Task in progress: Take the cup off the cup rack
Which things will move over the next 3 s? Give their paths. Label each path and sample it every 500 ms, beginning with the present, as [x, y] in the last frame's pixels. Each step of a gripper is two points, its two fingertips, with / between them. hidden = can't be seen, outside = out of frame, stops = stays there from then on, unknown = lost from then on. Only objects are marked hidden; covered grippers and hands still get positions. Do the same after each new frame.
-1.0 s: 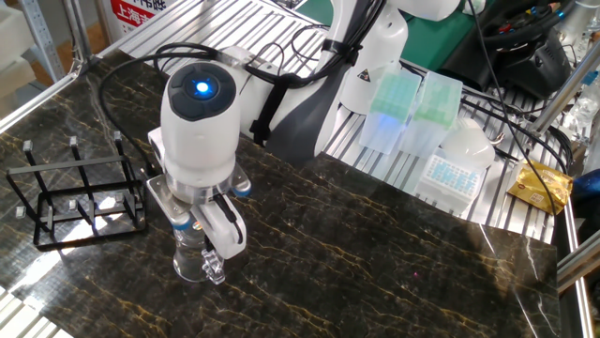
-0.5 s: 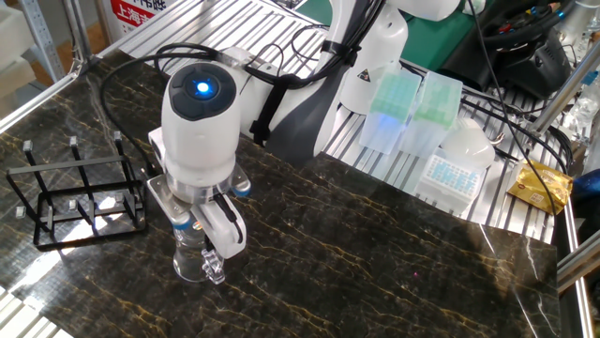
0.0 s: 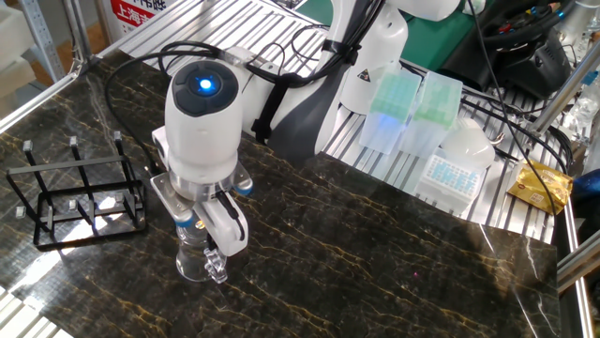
gripper: [190, 214]/[210, 244] [190, 214]/[210, 244] [190, 214]/[210, 244] [187, 211]/[211, 248] [187, 209]/[212, 248] [192, 201]/[218, 240] [196, 178]/[229, 214]

